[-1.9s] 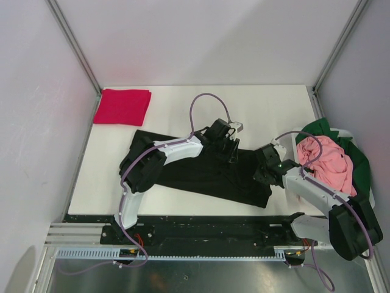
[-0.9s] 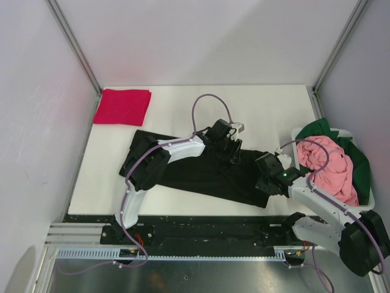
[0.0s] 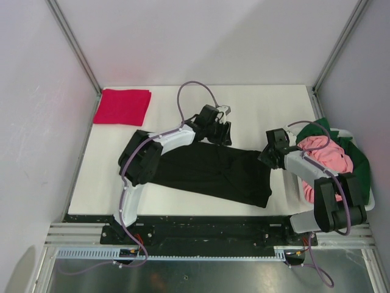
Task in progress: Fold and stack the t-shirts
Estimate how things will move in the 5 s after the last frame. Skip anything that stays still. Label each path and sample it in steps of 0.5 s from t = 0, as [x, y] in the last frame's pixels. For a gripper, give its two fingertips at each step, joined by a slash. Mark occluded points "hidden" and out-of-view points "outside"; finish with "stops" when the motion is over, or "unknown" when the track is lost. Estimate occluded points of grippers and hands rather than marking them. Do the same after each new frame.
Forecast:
robot's left gripper: [224, 142]/[232, 144] [205, 141]/[212, 141] [203, 139]/[211, 139] [204, 136]/[213, 136] [216, 139]/[224, 140] [215, 149]/[222, 149] [214, 150]/[221, 151] [214, 150]/[221, 151] [214, 150]/[220, 150] [214, 149]/[221, 150] [211, 132]/[219, 133]
robot's right gripper: [262, 159]/[267, 162] [263, 160]/[263, 160] [269, 160]/[269, 160] [266, 166]/[267, 167] [270, 154]/[276, 157] [270, 155]/[275, 159] [270, 154]/[274, 157] [268, 153]/[272, 155] [275, 154]/[275, 154] [274, 154]/[281, 158] [246, 170]/[255, 177]

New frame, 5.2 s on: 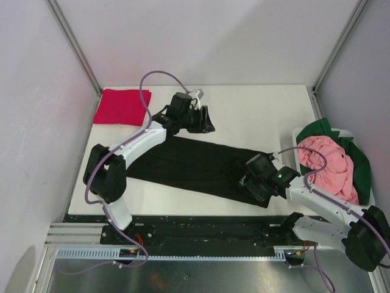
black t-shirt: [199, 169] [199, 167] [199, 164] [198, 155] [194, 150] [193, 148] [193, 148] [194, 148] [194, 148] [199, 147] [209, 145]
white laundry basket with pink and green shirts: [333, 169] [334, 169] [335, 168] [329, 160] [319, 147] [313, 139] stops
robot's left gripper: [206, 129]/[214, 129] [200, 131]/[208, 131] [198, 134]/[206, 134] [192, 148]/[200, 148] [185, 153]/[194, 153] [178, 160]/[187, 160] [173, 165]/[181, 166] [172, 167]/[180, 167] [172, 168]/[178, 169] [176, 175]/[180, 175] [219, 169]/[223, 169]
robot's right gripper: [241, 184]/[251, 193] [245, 191]/[254, 204] [258, 181]/[263, 190] [260, 140]/[263, 145] [248, 120]/[252, 124] [243, 111]/[249, 115] [248, 126]/[255, 130] [251, 128]/[259, 132] [249, 126]/[255, 130] [246, 129]/[251, 132] [242, 105]/[250, 109]

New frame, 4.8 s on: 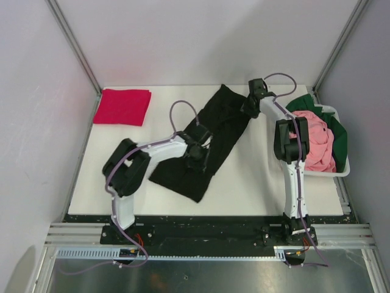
black t-shirt: [204, 146] [219, 143] [219, 143] [219, 145] [218, 146] [218, 146] [218, 146] [218, 146] [220, 150] [222, 152] [224, 144]
robot's left gripper: [200, 172]/[204, 172] [232, 166]/[237, 166] [227, 167]/[232, 168] [215, 193]/[217, 194] [210, 190]/[216, 193] [178, 176]/[185, 176] [174, 185]/[182, 184] [175, 188]/[181, 187] [184, 193]/[184, 193] [193, 204]/[193, 204] [206, 168]/[206, 168]
robot's right gripper: [244, 113]/[250, 116] [241, 100]/[253, 104] [250, 105]/[261, 111] [246, 161]/[255, 165] [237, 194]/[245, 198] [233, 199]/[239, 204] [228, 198]/[233, 203] [229, 200]/[231, 202] [234, 203]/[234, 203] [242, 212]/[242, 212] [242, 177]/[242, 177]

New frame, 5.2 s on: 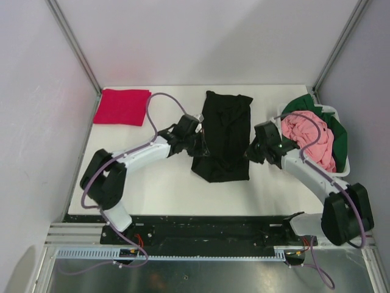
black t-shirt: [224, 137] [224, 131] stops
robot's left gripper: [209, 154]/[209, 154] [210, 131]/[210, 131] [206, 124]/[206, 124] [206, 123]/[206, 123] [196, 121]/[204, 118] [205, 132]/[205, 132] [208, 133]/[210, 133] [203, 123]/[206, 122] [202, 121]/[204, 120] [200, 120]/[203, 118] [219, 116]/[222, 115]
robot's right gripper: [245, 156]/[245, 156] [246, 132]/[246, 132] [247, 130]/[247, 130] [248, 129]/[248, 129] [248, 123]/[254, 127] [230, 133]/[232, 133] [224, 120]/[227, 121] [231, 123]/[235, 125] [243, 124]/[247, 126] [247, 130]/[251, 131] [248, 128]/[252, 129]

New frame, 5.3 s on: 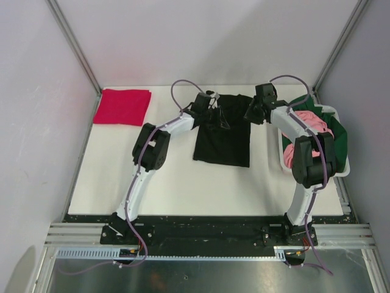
black t-shirt: [224, 129] [224, 127] [224, 126] [224, 126] [223, 127] [218, 132] [214, 142] [212, 157] stops
robot's left gripper: [227, 129]/[229, 128] [225, 127]/[229, 125] [198, 135]/[202, 133] [191, 155]/[196, 153] [195, 157]/[199, 155] [196, 159]/[196, 159] [184, 186]/[184, 186] [177, 180]/[186, 179] [188, 147]/[195, 147] [206, 135]/[213, 133] [204, 135]/[211, 133]
robot's right gripper: [245, 118]/[249, 120] [243, 132]/[247, 134] [248, 157]/[253, 159] [247, 159]/[253, 162] [246, 159]/[251, 161] [246, 162]/[246, 162] [237, 187]/[237, 187] [235, 184]/[246, 187] [239, 167]/[248, 170] [239, 159]/[246, 162] [240, 157]/[247, 160]

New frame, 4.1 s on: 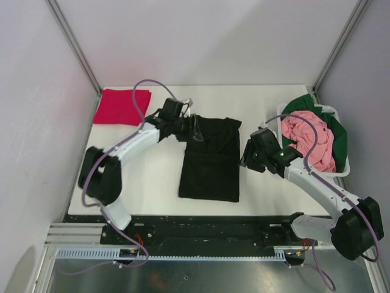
robot's left gripper: [195, 140]/[202, 140] [207, 135]/[213, 134] [204, 135]/[211, 133] [207, 139]/[211, 138] [206, 135]/[206, 135] [201, 138]/[204, 138] [192, 138]/[201, 136] [171, 176]/[179, 174] [170, 190]/[176, 189] [174, 197]/[180, 196] [178, 196]/[183, 195]
robot's right gripper: [240, 163]/[248, 166] [239, 158]/[246, 161] [240, 158]/[247, 160] [240, 158]/[247, 161] [240, 159]/[246, 162] [240, 160]/[246, 163] [237, 163]/[243, 165] [237, 197]/[242, 199] [236, 201]/[238, 203] stops

